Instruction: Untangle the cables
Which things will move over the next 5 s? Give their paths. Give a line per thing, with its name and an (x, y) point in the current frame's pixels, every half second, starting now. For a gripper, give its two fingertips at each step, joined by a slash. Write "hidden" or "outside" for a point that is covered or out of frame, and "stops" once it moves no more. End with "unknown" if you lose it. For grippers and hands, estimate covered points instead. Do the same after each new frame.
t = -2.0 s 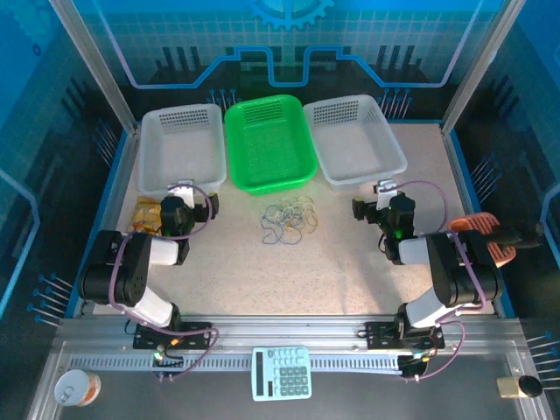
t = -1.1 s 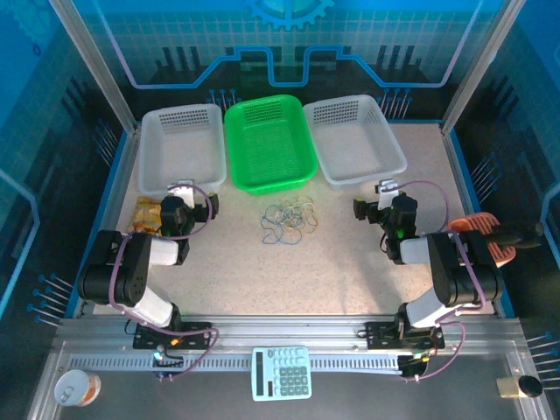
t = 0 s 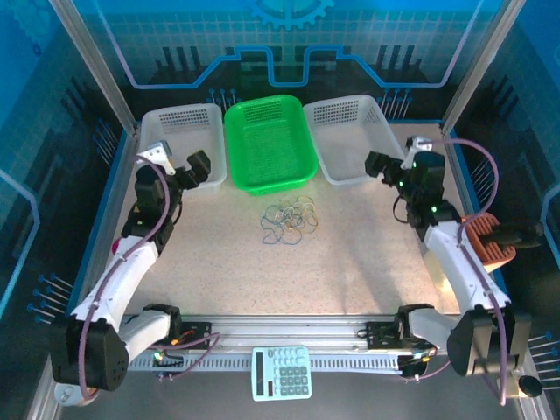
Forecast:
white plastic basket: (354, 140) (355, 141) (358, 143) (365, 148) stops
yellow cable: (297, 218) (297, 218) (297, 218) (297, 218) (297, 218) (297, 218) (297, 218) (297, 219) (297, 223) (297, 227) (295, 232)
yellow cable: (295, 215) (295, 215) (295, 215) (295, 215) (295, 215) (295, 215) (295, 215) (295, 217) (294, 220) (293, 223) (291, 227)
robot's left gripper: (172, 163)/(201, 153) (206, 169)/(234, 158) (216, 175)/(244, 165) (218, 176)/(246, 165) (211, 194)/(238, 182) (213, 219)/(238, 206) (217, 219)/(241, 205) (222, 219)/(246, 206) stops
robot's right gripper: (374, 155)/(403, 163) (346, 141)/(375, 151) (364, 155)/(391, 163) (376, 161)/(404, 170) (310, 161)/(341, 161) (286, 239)/(311, 232) (288, 224)/(313, 217) (282, 230)/(300, 225) (271, 246)/(288, 238) (298, 228)/(314, 225) (302, 235)/(308, 234)

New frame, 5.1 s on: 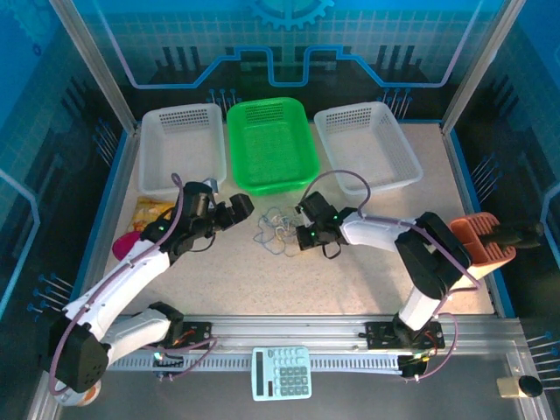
yellow cable: (294, 233) (291, 240) (292, 249) (292, 249) (292, 249) (292, 249) (292, 249) (292, 247) (291, 238) (291, 229) (291, 228)
yellow cable: (291, 228) (287, 237) (288, 243) (288, 243) (288, 243) (288, 243) (288, 243) (288, 243) (288, 239) stops
white cable: (285, 225) (281, 234) (283, 238) (283, 238) (283, 238) (283, 238) (283, 238) (283, 238) (286, 237) (289, 236) (291, 237)
robot's left gripper: (225, 219)/(250, 205) (229, 220)/(253, 207) (230, 221)/(254, 207) (237, 226)/(261, 212) (239, 231)/(263, 218) (240, 232)/(264, 219) (242, 232)/(266, 220) (242, 232)/(266, 220) (242, 232)/(266, 219) (243, 226)/(267, 213) (259, 213)/(271, 199)
robot's right gripper: (302, 239)/(303, 239) (296, 237)/(297, 237) (293, 240)/(299, 238) (300, 236)/(314, 233) (303, 242)/(312, 239) (300, 239)/(313, 235) (301, 257)/(311, 253) (301, 253)/(303, 252) (298, 229)/(299, 229) (302, 220)/(303, 220) (302, 217)/(302, 217)

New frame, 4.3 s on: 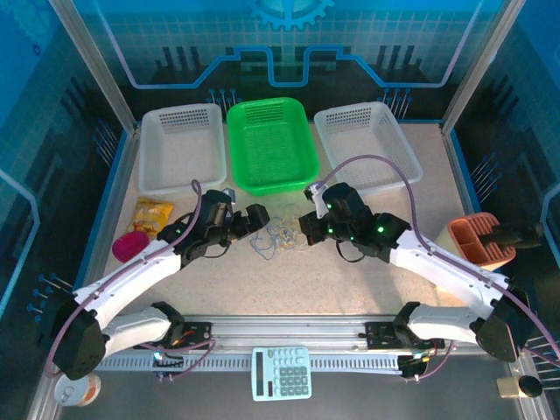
robot's left gripper: (242, 229)/(266, 217) (251, 220)/(270, 204) (266, 214)/(275, 205) (273, 212)/(278, 203) (274, 213)/(279, 204) (278, 212)/(281, 205) (279, 212)/(283, 203) (277, 216)/(282, 204) (279, 213)/(283, 206) (281, 205)/(281, 205) (285, 175)/(285, 175)
robot's right gripper: (301, 221)/(301, 221) (302, 218)/(303, 217) (303, 215)/(303, 215) (301, 215)/(301, 215) (301, 212)/(301, 212) (301, 215)/(302, 215) (302, 213)/(303, 213) (304, 212)/(304, 212) (303, 212)/(303, 212) (306, 223)/(307, 223) (306, 230)/(322, 228)

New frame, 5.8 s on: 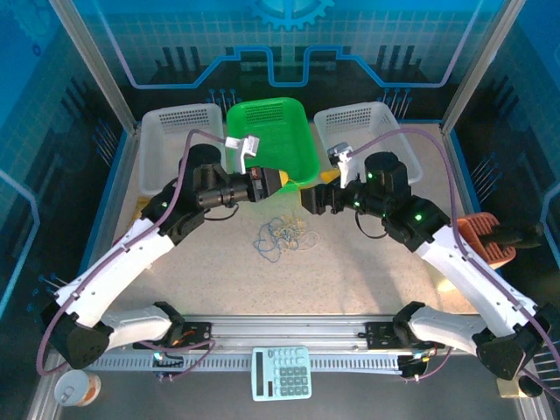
yellow cable: (293, 211) (294, 206) (298, 198) (302, 189) (301, 187) (301, 182) (303, 170) (319, 144) (343, 102) (353, 92) (359, 106)
yellow cable: (291, 233) (292, 231) (296, 226) (302, 217) (300, 215) (300, 214) (299, 212) (311, 201) (323, 202) (324, 216) (322, 233)
blue cable: (273, 239) (274, 238) (281, 239) (295, 242) stops
robot's left gripper: (286, 177)/(287, 177) (290, 174)/(290, 174) (269, 180)/(283, 179) (258, 193)/(276, 194) (278, 199)/(296, 202) (292, 200)/(296, 201) (292, 212)/(292, 212) (291, 221)/(291, 221) (289, 228)/(289, 228) (288, 231)/(289, 231) (289, 224)/(295, 224)
robot's right gripper: (300, 189)/(321, 176) (296, 185)/(301, 182) (304, 162)/(305, 161) (303, 154)/(304, 154) (300, 155)/(300, 155) (298, 155)/(298, 155) (307, 124)/(307, 124) (345, 73)/(346, 73) (399, 16)/(400, 16) outside (395, 41)/(395, 41)

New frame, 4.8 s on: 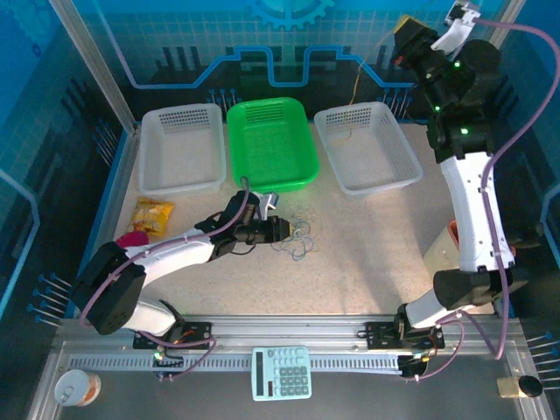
yellow cable: (356, 93) (363, 134) (360, 161) (361, 167) stops
yellow cable: (323, 228) (321, 244) (321, 247) (321, 247) (321, 247) (321, 247) (321, 247) (321, 247) (320, 246) (314, 241) (310, 223)
robot's left gripper: (289, 230)/(291, 230) (287, 220)/(298, 220) (285, 210)/(298, 210) (279, 205)/(296, 205) (268, 215)/(291, 213) (265, 219)/(288, 214) (266, 220)/(289, 214) (268, 221)/(292, 215) (268, 220)/(292, 214) (269, 220)/(292, 213) (274, 220)/(294, 215)
robot's right gripper: (403, 19)/(403, 20) (386, 71)/(387, 71) (362, 115)/(386, 121) (354, 127)/(379, 135) (329, 224)/(350, 226) (318, 259)/(336, 256) (317, 269)/(336, 262) (311, 265)/(326, 256) (314, 260)/(314, 260) (309, 243)/(309, 242) (311, 221)/(311, 220)

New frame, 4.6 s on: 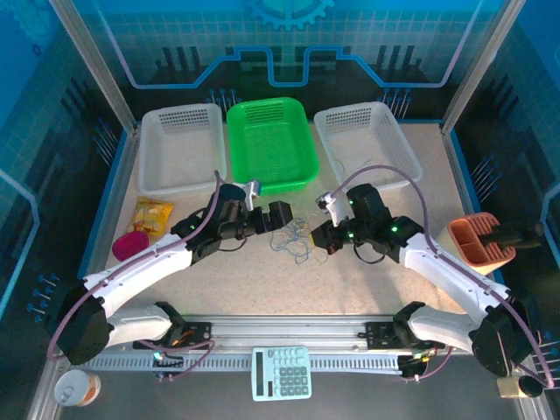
yellow cable: (313, 240) (309, 218) (306, 197) (305, 179) (308, 161) (311, 144) (312, 139) (313, 139) (314, 140) (307, 123) (338, 104)
blue cable: (291, 242) (292, 242) (292, 242) (293, 236) (296, 221) (299, 206) (298, 204) (307, 210) (317, 217) (311, 234) (305, 235)
white cable: (297, 231) (297, 231) (298, 231) (300, 229) (304, 222) (308, 216) (305, 215) (306, 220) (307, 225) (303, 237) (294, 241)
robot's left gripper: (269, 220)/(292, 213) (275, 223)/(292, 220) (295, 211)/(310, 214) (303, 208)/(314, 211) (305, 212)/(315, 215) (304, 224)/(313, 225) (291, 217)/(309, 222) (299, 202)/(320, 209) (298, 200)/(317, 207) (300, 217)/(308, 219) (290, 220)/(308, 225)
robot's right gripper: (309, 236)/(310, 236) (312, 213)/(312, 212) (312, 170)/(312, 169) (306, 138)/(306, 138) (312, 99)/(313, 99) (321, 74)/(321, 74) (323, 71)/(324, 71) (319, 75)/(320, 75) (323, 76)/(323, 76) (333, 48)/(333, 48) (362, 27)/(362, 28)

